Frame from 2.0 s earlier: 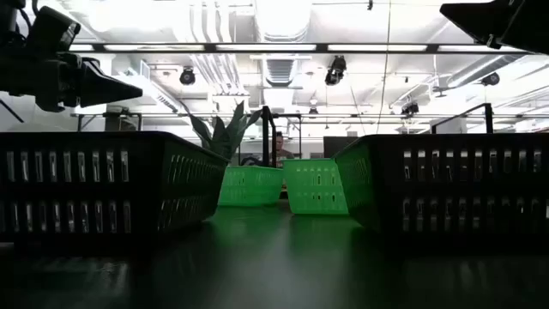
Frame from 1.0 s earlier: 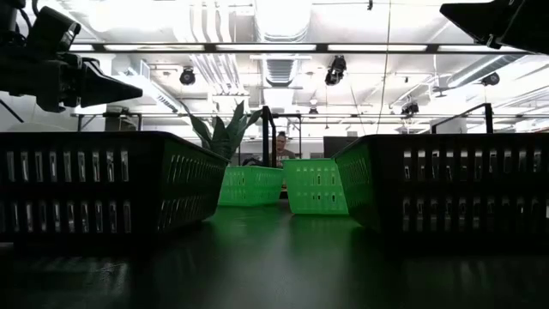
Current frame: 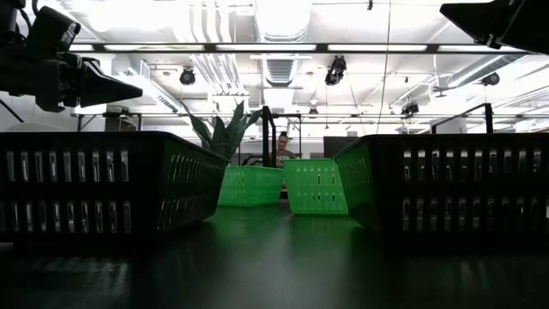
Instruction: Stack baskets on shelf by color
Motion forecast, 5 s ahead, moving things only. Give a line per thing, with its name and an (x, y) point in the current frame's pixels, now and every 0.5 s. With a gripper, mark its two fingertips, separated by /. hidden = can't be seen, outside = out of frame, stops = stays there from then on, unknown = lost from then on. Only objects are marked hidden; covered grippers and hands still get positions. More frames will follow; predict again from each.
black slotted plastic basket: (101, 186) (101, 186) (101, 186) (101, 186) (101, 186) (101, 186) (101, 186) (101, 186) (101, 186) (101, 186) (108, 174)
left gripper: (142, 92)/(140, 94) (141, 73)/(138, 75) (140, 54)/(137, 57) (139, 35)/(136, 39) (141, 6)/(130, 6) outside outside outside (88, 62)/(21, 17) (69, 163)/(21, 154) (62, 154)/(50, 153)
right gripper: (441, 8)/(442, 10) (441, 7)/(442, 10) (441, 7)/(442, 10) (441, 6)/(442, 9) (441, 6)/(442, 9) (451, 1)/(452, 2) (453, 0)/(455, 0) outside outside outside outside

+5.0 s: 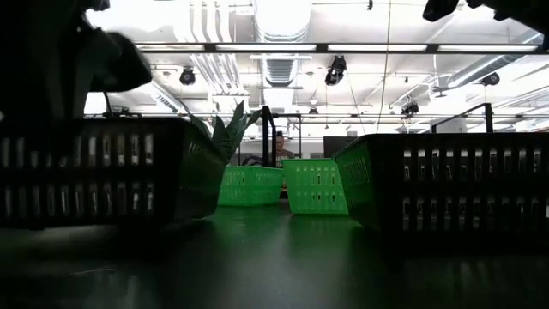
black slotted plastic basket: (108, 174) (213, 52) (290, 10) (319, 67) (320, 122) (316, 148) (316, 162) stops
left gripper: (62, 154)/(50, 153) outside (304, 0)/(300, 0) (315, 55)/(311, 56) (316, 115)/(313, 116) (316, 148)/(312, 149) (320, 150)/(313, 149) (317, 115)/(312, 115) (293, 57)/(288, 58) (244, 16)/(238, 17) (220, 0)/(213, 0)
right gripper: outside outside outside outside outside outside outside (404, 6)/(405, 7) (387, 24)/(389, 27) (356, 48)/(359, 50) (350, 101)/(354, 102)

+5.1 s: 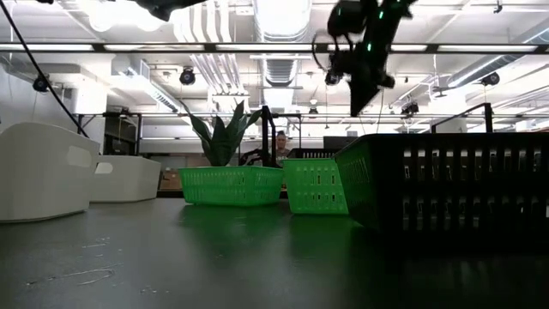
green slotted plastic basket: (329, 186) (329, 186) (329, 186) (329, 186) (329, 186) (329, 186) (329, 186) (329, 186) (329, 186) (329, 181) (334, 146)
right gripper: (353, 116)/(356, 116) (346, 152)/(350, 151) (337, 157)/(340, 156) (330, 137)/(333, 137) (327, 88)/(331, 90) (325, 55)/(329, 59) (328, 90)/(334, 92) (334, 136)/(340, 134) (321, 170)/(328, 167) (320, 170)/(326, 168) (329, 131)/(332, 129)

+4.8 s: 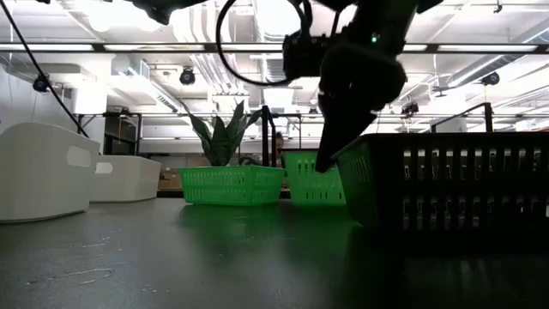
green slotted plastic basket: (329, 178) (343, 99) (357, 75) (362, 107) (368, 139) (371, 156) (372, 158) (372, 159) stops
right gripper: (320, 171)/(324, 169) (341, 71)/(345, 69) (359, 59)/(362, 58) (361, 94)/(364, 93) (363, 129)/(367, 128) (364, 149)/(368, 147) (366, 150)/(369, 148) (367, 151)/(371, 149) (368, 151)/(374, 149) (375, 117)/(378, 115) (361, 70)/(365, 70)

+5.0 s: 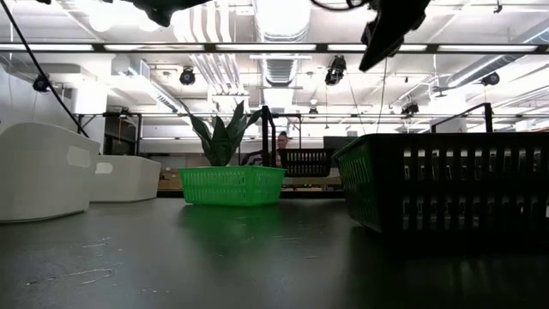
black slotted plastic basket: hidden hidden hidden hidden hidden hidden (374, 75) (335, 82) (321, 119) (315, 124) (309, 129)
right gripper: (361, 70)/(365, 70) (428, 88)/(401, 52) (506, 167)/(485, 159) (502, 182)/(485, 174) (493, 179)/(487, 176) (446, 113)/(442, 109) (385, 41)/(386, 38) (332, 62)/(335, 59) (317, 105)/(319, 103) (310, 110)/(313, 109) (304, 116)/(307, 114)

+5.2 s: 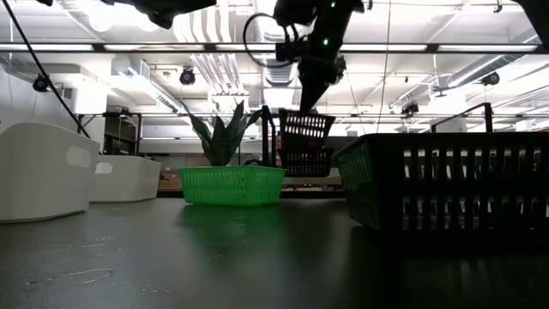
black slotted plastic basket: (306, 131) (306, 143) (306, 148) (306, 149) (306, 149) (306, 160) stops
right gripper: (302, 118)/(305, 117) (301, 130)/(305, 128) (306, 117)/(309, 116) (303, 128)/(306, 127) (301, 121)/(305, 120) (298, 133)/(302, 132) (309, 141)/(312, 140) (301, 145)/(304, 144) (293, 142)/(297, 141) (296, 110)/(299, 110) (303, 74)/(307, 76)

